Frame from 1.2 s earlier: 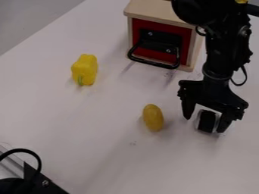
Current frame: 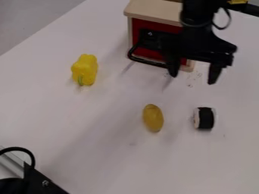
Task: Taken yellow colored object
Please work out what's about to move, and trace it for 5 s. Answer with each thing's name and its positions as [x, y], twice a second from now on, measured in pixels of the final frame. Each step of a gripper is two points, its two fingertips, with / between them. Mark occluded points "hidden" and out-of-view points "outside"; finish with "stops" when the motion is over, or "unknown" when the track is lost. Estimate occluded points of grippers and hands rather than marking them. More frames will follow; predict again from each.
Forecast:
yellow bell pepper: [85, 70] [85, 70] [85, 70] [85, 69] [87, 65] [88, 61] [88, 60] [88, 61] [88, 61] [90, 56] hidden
black robot gripper: [174, 76]/[211, 83] [109, 73]/[145, 74] [65, 83]/[97, 85] [51, 77]/[81, 78] [58, 70]/[87, 68] [62, 63]/[91, 61] [65, 57]/[93, 53] [70, 60]/[98, 56] [75, 70]/[102, 66] [76, 63]/[104, 61] outside

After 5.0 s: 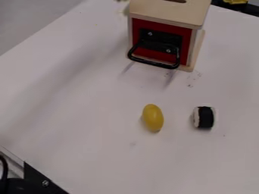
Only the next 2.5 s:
yellow bell pepper: hidden hidden hidden [168, 1] [172, 1] [171, 11]

